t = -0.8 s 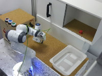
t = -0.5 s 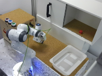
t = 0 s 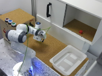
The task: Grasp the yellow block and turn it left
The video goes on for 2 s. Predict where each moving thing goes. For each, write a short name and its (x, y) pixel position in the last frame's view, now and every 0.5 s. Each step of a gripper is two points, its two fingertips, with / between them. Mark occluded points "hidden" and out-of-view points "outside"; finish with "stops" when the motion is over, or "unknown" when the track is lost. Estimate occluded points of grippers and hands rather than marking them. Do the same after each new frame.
yellow block: (39, 41) (38, 39) (38, 40) (38, 41) (37, 42)
gripper: (41, 39)/(40, 38) (40, 37)/(38, 37) (38, 38)/(36, 38) (38, 39)/(37, 40) (39, 36)/(36, 38)

